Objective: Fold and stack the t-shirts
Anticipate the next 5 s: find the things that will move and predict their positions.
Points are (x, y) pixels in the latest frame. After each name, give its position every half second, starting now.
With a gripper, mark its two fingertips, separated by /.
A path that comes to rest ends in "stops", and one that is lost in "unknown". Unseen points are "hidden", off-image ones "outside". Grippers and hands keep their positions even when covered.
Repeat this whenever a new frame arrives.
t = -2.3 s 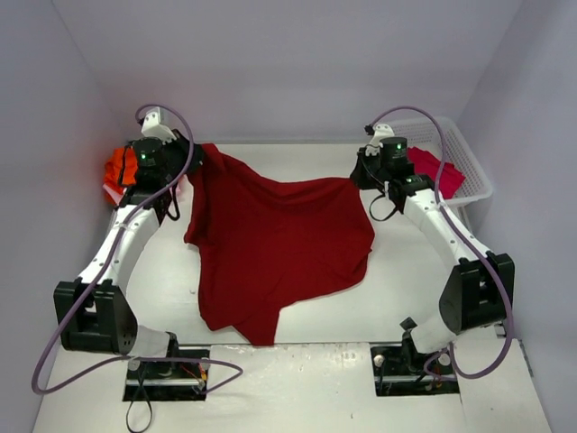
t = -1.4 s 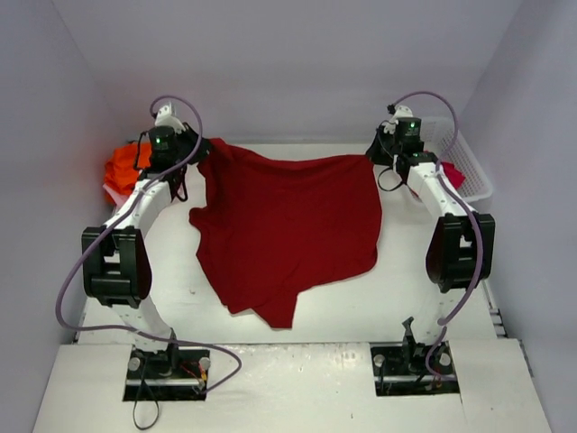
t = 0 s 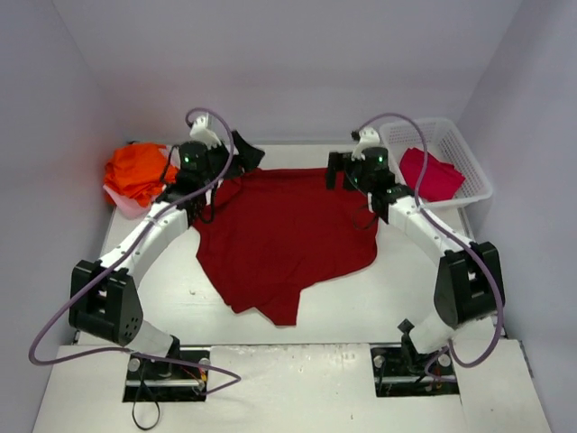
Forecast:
dark red t-shirt: (281, 231) (281, 231) (281, 231) (281, 231) (281, 231) (281, 231) (281, 231) (281, 231) (281, 231) (275, 239) (268, 250)
robot's left gripper: (240, 158)/(260, 151) (264, 205)/(285, 198) (272, 227)/(293, 219) (273, 240)/(294, 229) (271, 261)/(291, 249) (270, 288)/(290, 275) (258, 311)/(279, 298) (269, 312)/(287, 300) (279, 305)/(279, 305) (253, 305)/(253, 305) (231, 313)/(231, 313)
robot's right gripper: (325, 177)/(353, 175) (341, 201)/(370, 205) (354, 226)/(384, 234) (355, 236)/(383, 245) (356, 239)/(383, 248) (355, 241)/(381, 249) (352, 237)/(378, 245) (353, 237)/(377, 245) (353, 237)/(375, 244) (353, 240)/(375, 246) (349, 246)/(370, 252)

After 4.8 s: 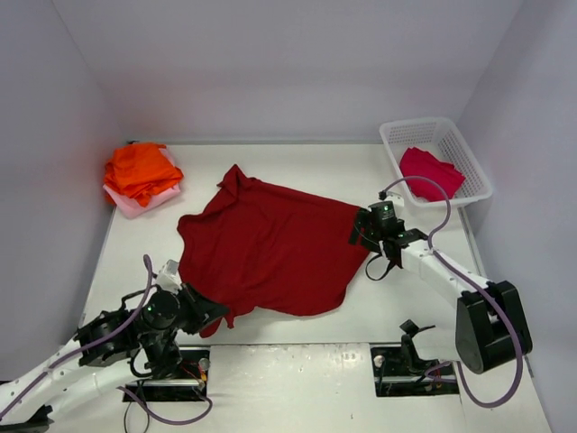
robot's right gripper: (353, 240)/(374, 246) (344, 262)/(361, 267) (336, 292)/(353, 297) (338, 299)/(348, 302) (341, 301)/(348, 303) (342, 302)/(347, 303) (335, 292)/(341, 293) (339, 292)/(339, 292) (342, 295)/(352, 298) (345, 294)/(349, 295) (341, 294)/(346, 295)

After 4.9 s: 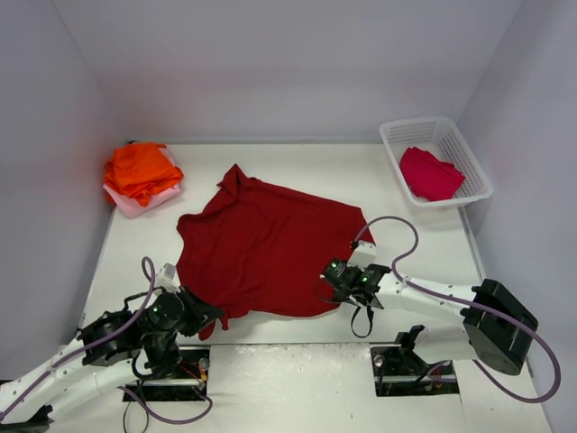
robot's left gripper: (222, 311)/(222, 311) (221, 311)/(221, 311) (221, 311)/(221, 311) (215, 313)/(215, 313) (217, 311)/(217, 311) (216, 303)/(216, 303) (210, 298)/(210, 298) (204, 303)/(219, 292) (213, 290)/(234, 278) (229, 267)/(249, 254) (253, 235)/(273, 224)
robot's right gripper: (341, 294)/(346, 295) (341, 295)/(341, 295) (344, 294)/(344, 294) (348, 286)/(348, 286) (364, 272)/(364, 272) (354, 288)/(354, 288) (342, 275)/(359, 282) (350, 239)/(373, 249) (343, 222)/(365, 230) (340, 218)/(361, 226) (337, 223)/(357, 229)

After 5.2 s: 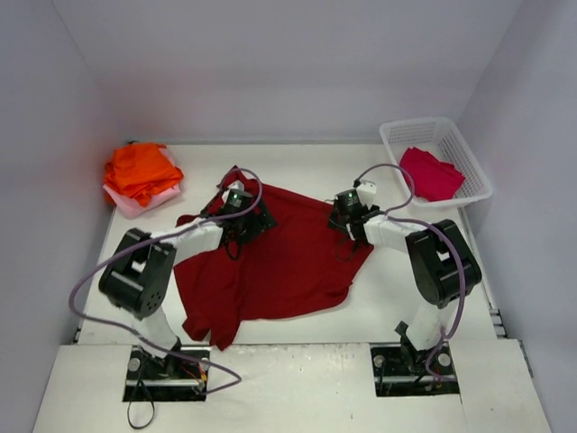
dark red t-shirt: (263, 253) (262, 251) (259, 246) (254, 244) stops
robot's left gripper: (258, 234)/(276, 223) (268, 215)/(284, 204) (260, 208)/(275, 197) (253, 208)/(268, 195) (252, 211)/(266, 198) (254, 197)/(269, 183) (253, 200)/(267, 187) (249, 199)/(263, 185) (243, 196)/(256, 182) stops
robot's right gripper: (337, 225)/(357, 231) (334, 216)/(354, 222) (322, 207)/(343, 210) (313, 211)/(335, 212) (341, 209)/(365, 214) (340, 250)/(362, 255) (350, 256)/(370, 262) (349, 265)/(365, 270) (347, 274)/(357, 277) (346, 273)/(357, 276) (344, 266)/(354, 269)

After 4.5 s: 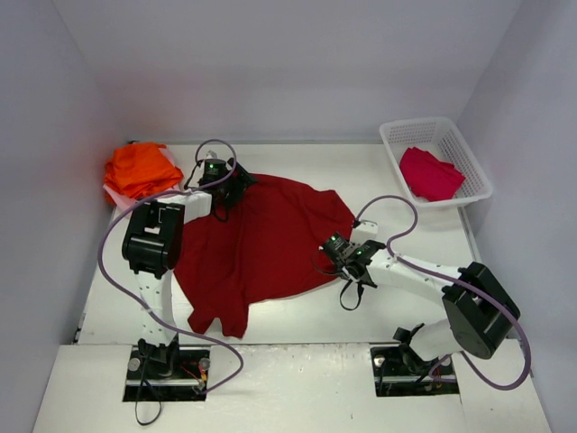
robot's left gripper: (243, 195)/(256, 181) (243, 195)/(256, 181) (243, 195)/(256, 180) (244, 195)/(256, 181) (243, 195)/(255, 181) (243, 195)/(255, 181) (241, 196)/(253, 181) (241, 196)/(252, 182) (240, 199)/(250, 184) (235, 205)/(246, 190) (233, 206)/(245, 191)
robot's right gripper: (346, 273)/(357, 276) (344, 266)/(354, 269) (342, 267)/(352, 270) (344, 269)/(344, 269) (354, 274)/(354, 274) (340, 291)/(340, 291) (325, 294)/(328, 295) (324, 258)/(351, 266) (343, 215)/(367, 222) (334, 201)/(357, 206) (324, 198)/(343, 200)

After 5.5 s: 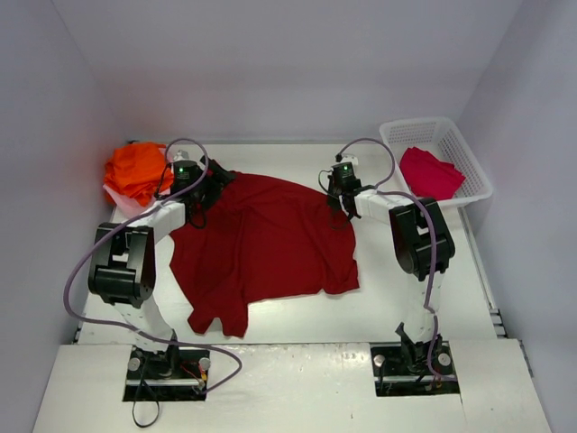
dark red t-shirt: (254, 242) (254, 242) (254, 242) (254, 242) (254, 242) (254, 242) (255, 242) (255, 242) (255, 241) (257, 233) (261, 222)
robot's left gripper: (222, 193)/(234, 177) (208, 183)/(220, 168) (207, 174)/(221, 160) (201, 175)/(217, 163) (203, 184)/(218, 170) (204, 184)/(219, 171) (208, 178)/(213, 173) (209, 174)/(213, 171) (212, 168)/(212, 168) (209, 134)/(209, 134) (208, 136)/(208, 136)
robot's right gripper: (331, 202)/(331, 202) (335, 204)/(335, 204) (335, 204)/(335, 204) (335, 204)/(335, 204) (335, 204)/(335, 204) (335, 204)/(335, 204) (335, 204)/(335, 204) (335, 203)/(335, 203) (335, 203)/(335, 203) (339, 193)/(339, 193) (348, 172)/(348, 172)

